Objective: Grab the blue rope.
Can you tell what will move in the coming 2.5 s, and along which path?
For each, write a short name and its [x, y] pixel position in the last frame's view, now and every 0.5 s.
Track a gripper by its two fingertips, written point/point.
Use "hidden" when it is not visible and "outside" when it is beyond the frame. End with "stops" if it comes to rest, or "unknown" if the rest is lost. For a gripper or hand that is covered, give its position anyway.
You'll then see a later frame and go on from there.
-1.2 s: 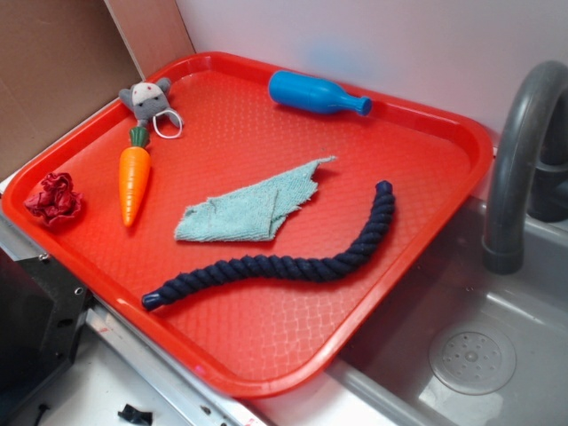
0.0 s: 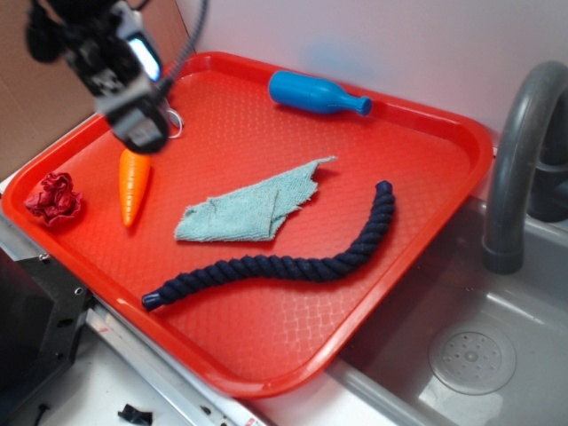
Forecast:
dark blue rope: [289, 267] [289, 267] [289, 267] [264, 235] [222, 180] [181, 126]
robot's right gripper: [165, 81]/[172, 127] [259, 169]/[258, 226] [290, 240]/[278, 302] [303, 258]/[294, 306] [296, 266]/[294, 289] [229, 151]/[240, 167]

